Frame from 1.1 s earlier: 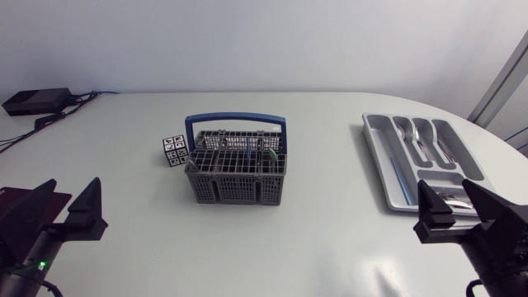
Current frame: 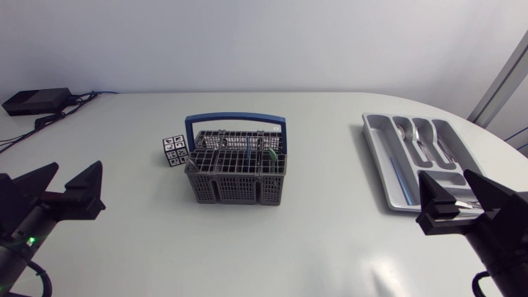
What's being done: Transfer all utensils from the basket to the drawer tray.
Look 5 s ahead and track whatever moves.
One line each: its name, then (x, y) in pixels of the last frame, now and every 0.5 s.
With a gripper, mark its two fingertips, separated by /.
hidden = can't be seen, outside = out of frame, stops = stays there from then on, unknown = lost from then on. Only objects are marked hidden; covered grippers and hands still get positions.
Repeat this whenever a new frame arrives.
metal teaspoon: (199, 175) (199, 175) (199, 175) (199, 175) (199, 175) (199, 175) (198, 169) (196, 154) (194, 138) (242, 183) (282, 200)
robot's left gripper: (57, 163)/(105, 162) (93, 148)/(137, 150) (132, 157)/(170, 163) (153, 131)/(182, 156) (177, 126)/(185, 167) (192, 145)/(189, 172) (198, 158)/(197, 160) (188, 139)/(188, 139) (174, 110)/(174, 110) (227, 162)/(228, 163) (266, 180)/(266, 180)
robot's right gripper: (416, 173)/(464, 173) (392, 160)/(437, 157) (378, 157)/(423, 153) (365, 170)/(408, 162) (347, 202)/(379, 177) (345, 204)/(377, 178) (345, 206)/(377, 179) (347, 206)/(379, 179) (351, 204)/(383, 176) (340, 203)/(371, 171) (295, 207)/(321, 173)

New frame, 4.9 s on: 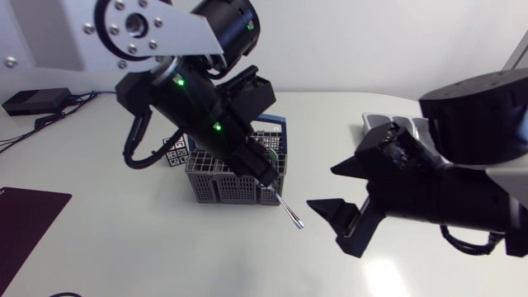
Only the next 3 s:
metal teaspoon: (280, 201) (290, 193) (290, 197) (291, 201) (325, 198) (382, 191) (438, 185)
robot's left gripper: (263, 175)/(263, 175) (274, 172)/(274, 172) (276, 172)/(276, 172) (275, 165)/(275, 165) (276, 130)/(276, 130) (262, 120)/(278, 137) (261, 127)/(272, 148)
robot's right gripper: (306, 207)/(333, 173) (279, 204)/(296, 182) (282, 192)/(286, 186) (282, 194)/(283, 193) (313, 204)/(313, 203) (382, 197)/(383, 196) (427, 189)/(428, 189)

